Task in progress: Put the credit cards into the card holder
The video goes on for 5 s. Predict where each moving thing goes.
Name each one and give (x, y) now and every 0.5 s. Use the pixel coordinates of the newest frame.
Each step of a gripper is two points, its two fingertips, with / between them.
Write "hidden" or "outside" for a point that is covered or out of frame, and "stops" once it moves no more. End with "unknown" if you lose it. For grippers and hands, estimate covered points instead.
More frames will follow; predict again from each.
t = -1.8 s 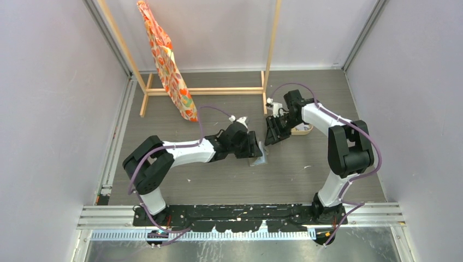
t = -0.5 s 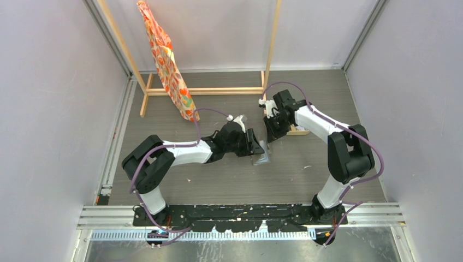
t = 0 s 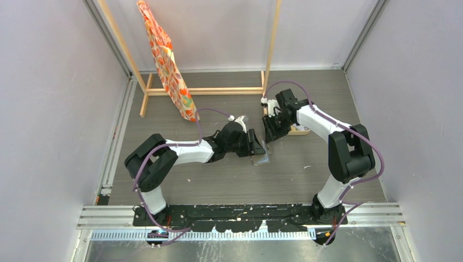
robot's left gripper: (256, 153)/(264, 151) (256, 153)/(264, 152) (256, 153)/(264, 152) (259, 152)/(269, 150) (256, 143)/(258, 142) (259, 146)/(260, 146) stops
robot's right gripper: (266, 142)/(272, 140) (267, 145)/(270, 143) (269, 147)/(272, 145) (272, 144)/(272, 144) (272, 142)/(272, 142) (270, 142)/(271, 142) (267, 147)/(268, 147) stops

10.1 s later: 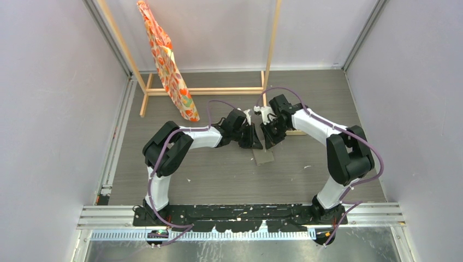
robot's left gripper: (261, 148)/(263, 148) (261, 148)/(263, 148) (262, 148)/(263, 148) (254, 132)/(265, 132) (252, 141)/(257, 140) (250, 147)/(254, 146) (244, 161)/(251, 161) (248, 145)/(255, 144) (252, 149)/(256, 149) (252, 151)/(256, 150) (258, 149)/(261, 148)
robot's right gripper: (267, 148)/(267, 148) (265, 151)/(265, 151) (263, 153)/(264, 152) (272, 154)/(273, 153) (272, 173)/(272, 171) (276, 161)/(276, 161) (281, 160)/(284, 147) (271, 151)/(266, 138) (268, 148)/(264, 140) (266, 146)/(264, 142) (266, 146)/(266, 146)

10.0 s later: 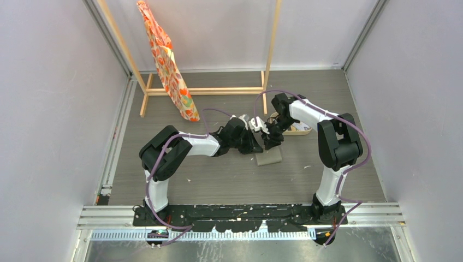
robot's right gripper: (266, 149)/(264, 145) (264, 147)/(264, 147) (265, 149)/(265, 148) (268, 150)/(268, 149) (269, 151)/(269, 151) stops

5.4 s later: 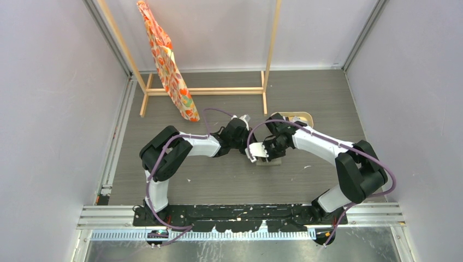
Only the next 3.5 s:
robot's left gripper: (262, 151)/(263, 151) (258, 148)/(261, 148) (221, 137)/(237, 144) (195, 136)/(215, 143) (210, 138)/(230, 147) (209, 137)/(226, 147) (200, 140)/(217, 150) (198, 145)/(215, 154)
robot's right gripper: (271, 158)/(269, 154) (285, 157)/(288, 140) (298, 147)/(314, 133) (305, 128)/(327, 123) (308, 128)/(332, 125) (309, 123)/(331, 125) stops

